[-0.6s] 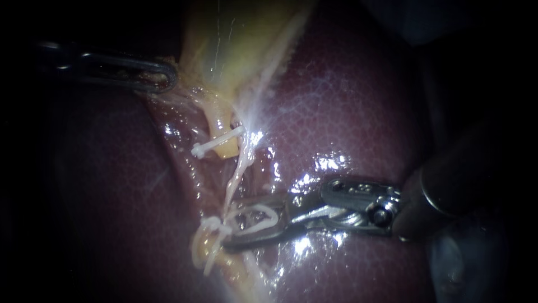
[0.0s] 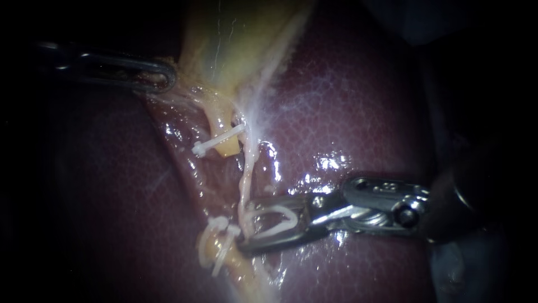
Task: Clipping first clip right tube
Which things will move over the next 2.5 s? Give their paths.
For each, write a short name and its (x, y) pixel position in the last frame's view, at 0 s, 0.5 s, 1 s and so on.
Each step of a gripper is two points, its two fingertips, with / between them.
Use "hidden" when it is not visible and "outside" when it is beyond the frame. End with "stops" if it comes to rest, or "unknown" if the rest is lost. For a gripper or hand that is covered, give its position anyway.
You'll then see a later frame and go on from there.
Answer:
white surgical clip: (272, 222) (291, 218) (278, 224) (265, 230) (257, 236) (257, 244)
thin pale pink tube: (245, 190) (257, 191) stops
right gripper: (250, 205)/(240, 248) (269, 200)/(260, 242) (255, 207)/(248, 249) (241, 215)/(236, 256) (231, 225)/(228, 260) (229, 239)/(225, 261)

